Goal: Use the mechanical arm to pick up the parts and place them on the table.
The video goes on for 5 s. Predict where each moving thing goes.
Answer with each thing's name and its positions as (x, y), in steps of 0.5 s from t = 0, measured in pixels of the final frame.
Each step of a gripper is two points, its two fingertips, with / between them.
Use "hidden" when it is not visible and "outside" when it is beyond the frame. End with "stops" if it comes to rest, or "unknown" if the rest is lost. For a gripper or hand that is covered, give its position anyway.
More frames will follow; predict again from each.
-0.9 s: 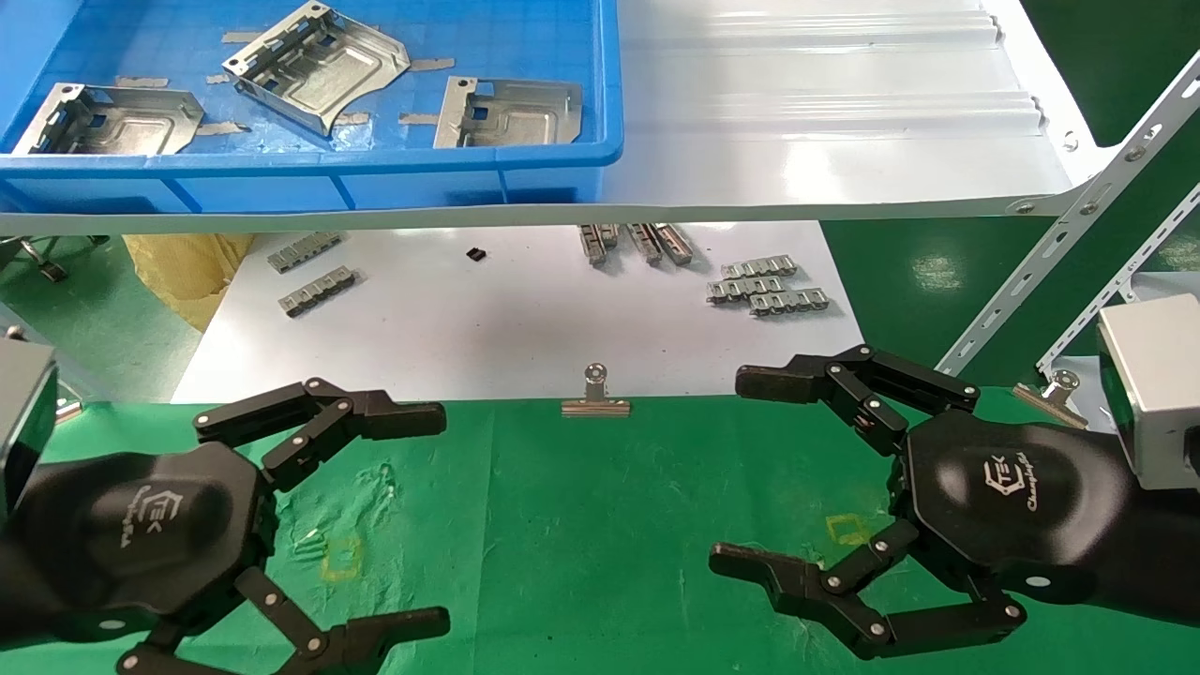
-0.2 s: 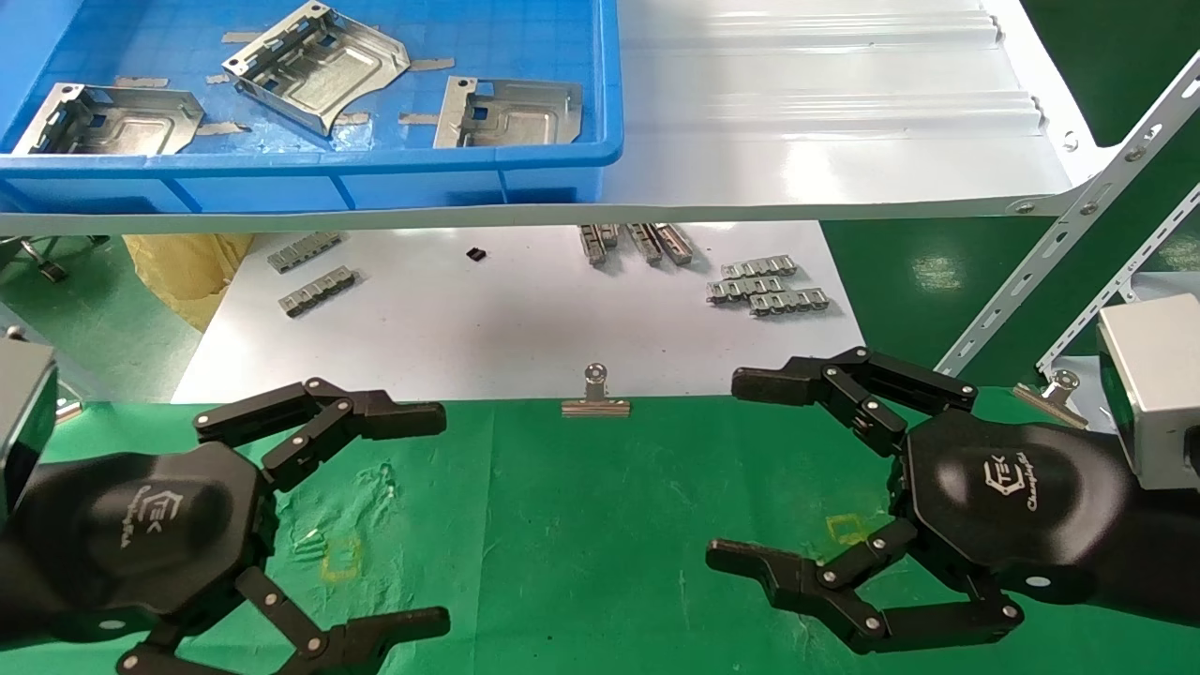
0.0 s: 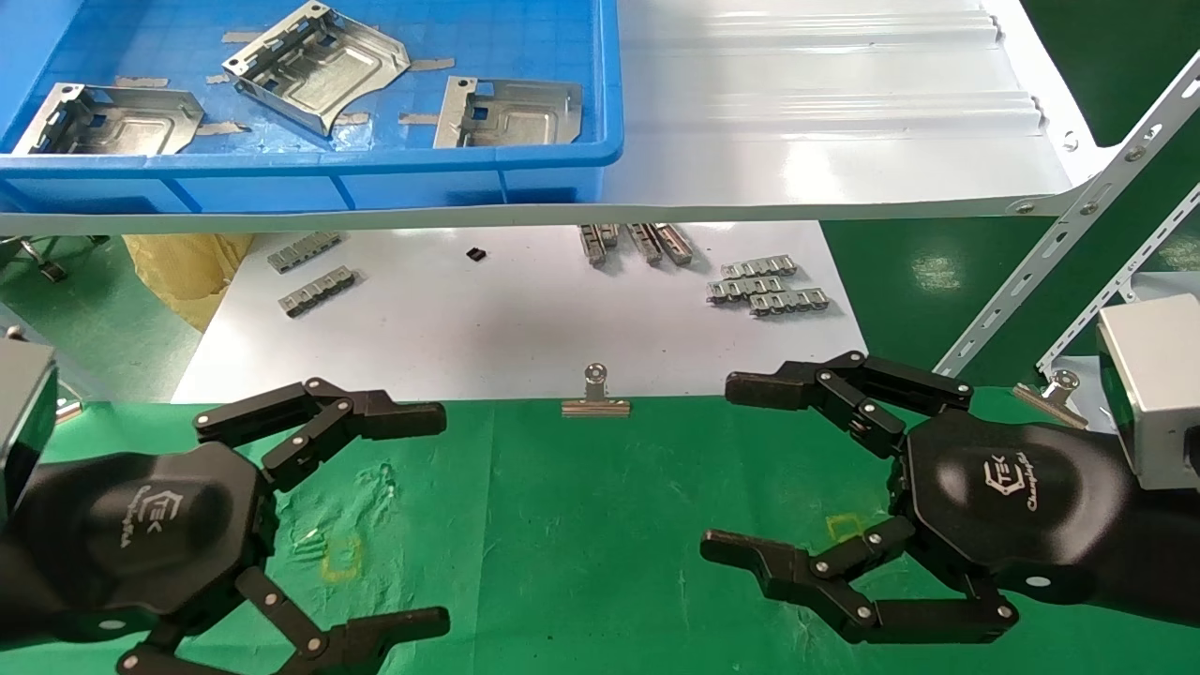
stamped silver metal bracket: (319, 67) (319, 67) (319, 67) (319, 67) (319, 67) (319, 67) (319, 67) (319, 67) (332, 33) (400, 44) (431, 268)
robot's left gripper: (424, 612)/(423, 444) (424, 612)/(423, 444) (424, 612)/(423, 444) (462, 384)/(435, 254) (440, 7)/outside (334, 22)/outside (315, 51)/(251, 17) (299, 57)/(261, 33) (297, 19)/(284, 11) (403, 1)/outside (421, 242)/(420, 225)
robot's right gripper: (714, 543)/(731, 383) (699, 508)/(712, 405) (693, 469)/(698, 435) (694, 456)/(695, 447) (694, 456)/(695, 447) (694, 456)/(695, 447) (693, 469)/(698, 435) (700, 510)/(713, 404) (715, 545)/(732, 382) (720, 554)/(738, 377) (720, 554)/(738, 377)

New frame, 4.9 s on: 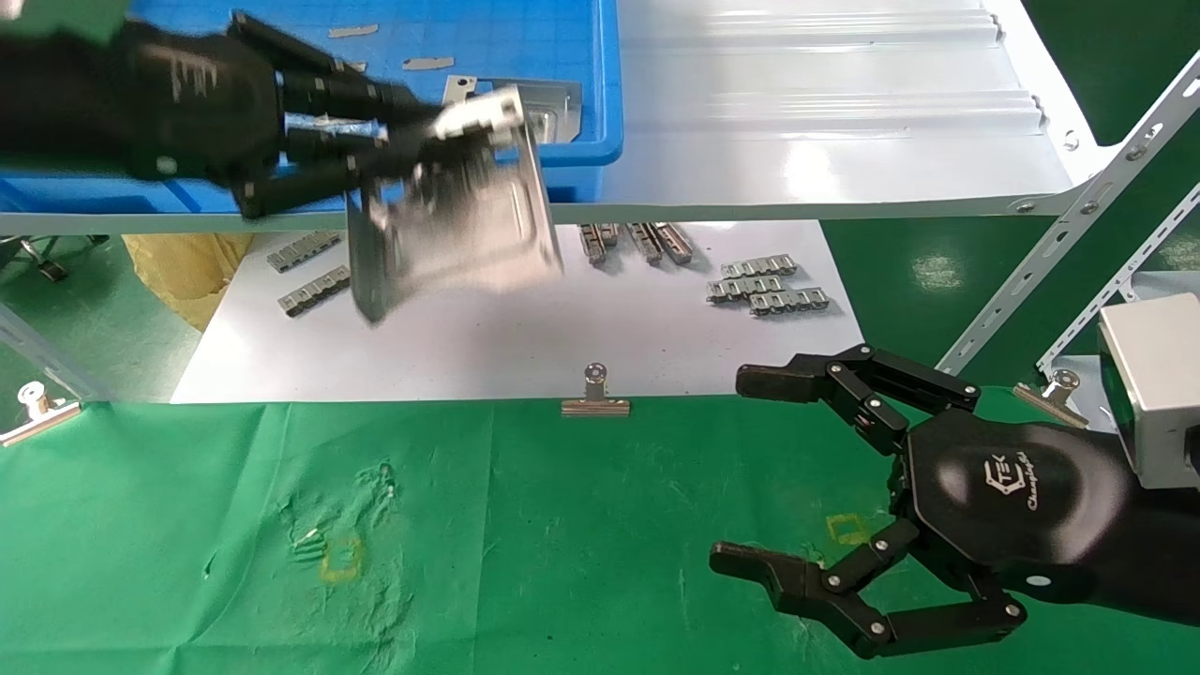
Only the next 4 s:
stamped silver metal bracket: (450, 202) (353, 531) (337, 564) (336, 547) stops
robot's left gripper: (423, 168)/(421, 151) (363, 437)/(365, 422) (342, 502)/(344, 489) (353, 497)/(354, 480) (367, 491)/(365, 445) (377, 508)/(373, 428) (410, 515)/(402, 417) (429, 525)/(420, 412) (431, 559)/(424, 422)

